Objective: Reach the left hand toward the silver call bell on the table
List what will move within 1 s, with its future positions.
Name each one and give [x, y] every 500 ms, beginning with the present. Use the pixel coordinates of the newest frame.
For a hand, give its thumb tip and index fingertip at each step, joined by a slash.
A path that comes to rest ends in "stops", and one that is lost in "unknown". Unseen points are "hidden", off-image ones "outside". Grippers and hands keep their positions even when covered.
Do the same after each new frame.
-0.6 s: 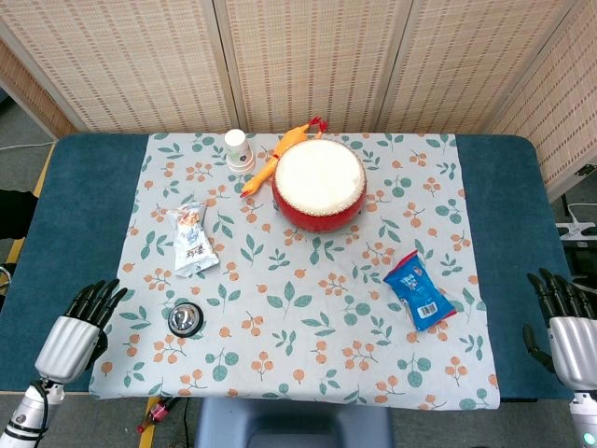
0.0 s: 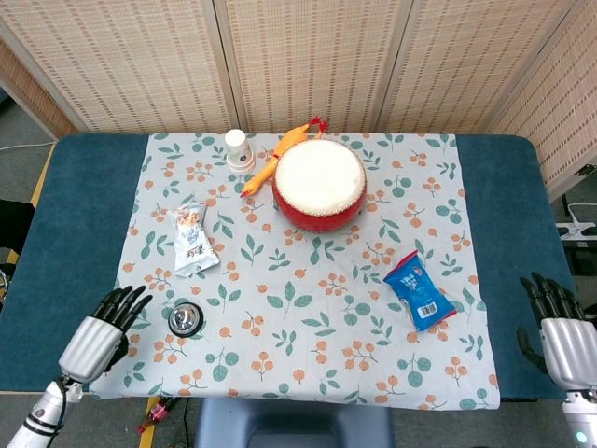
left robot hand: [125, 337]/[151, 297] [179, 335]/[206, 300] [201, 327]/[222, 298]

